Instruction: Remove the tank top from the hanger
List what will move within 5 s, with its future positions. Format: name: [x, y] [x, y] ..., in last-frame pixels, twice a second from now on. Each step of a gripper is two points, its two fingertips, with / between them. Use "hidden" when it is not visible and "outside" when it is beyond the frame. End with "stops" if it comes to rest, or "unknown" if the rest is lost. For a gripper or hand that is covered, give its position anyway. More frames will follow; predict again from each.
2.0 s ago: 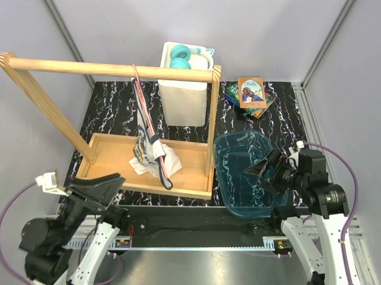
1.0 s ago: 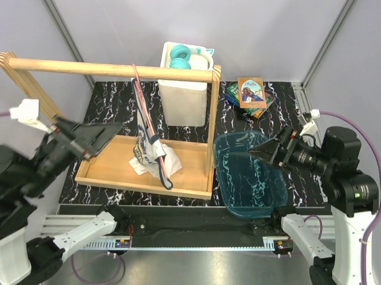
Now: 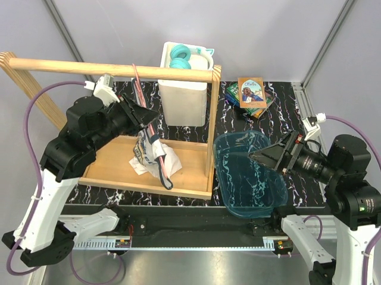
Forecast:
white printed tank top: [153, 145] [150, 150] [147, 168] [151, 174] [151, 176] [150, 175] [148, 173] [147, 173] [149, 172] [152, 172] [156, 175]
pink wire hanger: [149, 123] [139, 135] [121, 169] [127, 169] [128, 168] [128, 168] [128, 168] [128, 168] [126, 163] [114, 150] [132, 162]
robot's left gripper: [154, 115]/[156, 114] [149, 107]/[149, 107] [133, 160]/[133, 160] [137, 159]/[137, 159] [138, 158]/[138, 158] [138, 157]/[138, 157] [138, 157]/[138, 157] [138, 157]/[138, 157] [138, 154]/[138, 154] [116, 137]/[116, 137] [136, 143]/[136, 143]
robot's right gripper: [250, 154]/[258, 160] [245, 155]/[254, 161] [242, 156]/[253, 161] [202, 198]/[219, 192] [167, 197]/[181, 180] [151, 205]/[159, 190] [147, 207]/[154, 192] [145, 206]/[150, 194] [148, 196]/[148, 196] [173, 201]/[173, 201] [177, 188]/[177, 188]

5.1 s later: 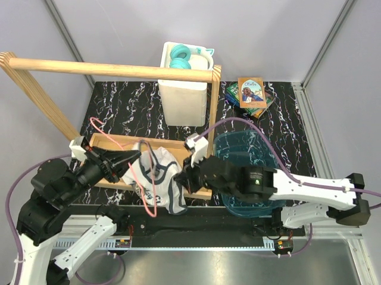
white printed tank top: [157, 176] [165, 176] [223, 173] [249, 132] [276, 119] [295, 148] [255, 131] [239, 137] [250, 158] [258, 173] [247, 182]
pink wire hanger: [136, 165] [120, 190] [130, 180] [132, 177] [133, 177] [138, 172] [138, 175] [136, 177] [139, 176] stops
robot's left gripper: [139, 152]/[139, 152] [124, 175]/[124, 175] [137, 170]/[137, 170] [139, 168]/[139, 168] [140, 168]/[140, 168] [147, 164]/[147, 164] [147, 167]/[147, 167] [143, 171]/[143, 171] [147, 169]/[147, 169] stops
robot's right gripper: [177, 177]/[177, 177] [186, 160]/[186, 160] [266, 125]/[266, 125] [293, 35]/[293, 35] outside [297, 66]/[297, 66] [295, 7]/[295, 7] [277, 23]/[277, 23] [302, 96]/[302, 96] [262, 130]/[262, 130] [249, 167]/[257, 169]

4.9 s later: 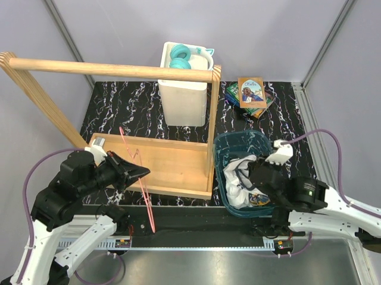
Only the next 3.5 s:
pink wire hanger: [141, 178] [136, 180] [125, 155] [141, 136] [151, 122] [154, 114] [149, 115] [139, 113]
robot's left gripper: [148, 170]/[148, 170] [145, 172]/[145, 172] [131, 156]/[131, 156] [164, 120]/[164, 120] [156, 117]/[156, 117] [160, 103]/[160, 103] [159, 109]/[159, 108] [135, 146]/[138, 136]
robot's right gripper: [250, 163]/[252, 163] [245, 171]/[264, 174] [227, 174]/[246, 172] [234, 174]/[250, 173] [232, 175]/[249, 174] [232, 175]/[249, 174] [231, 175]/[248, 174] [223, 180]/[240, 181]

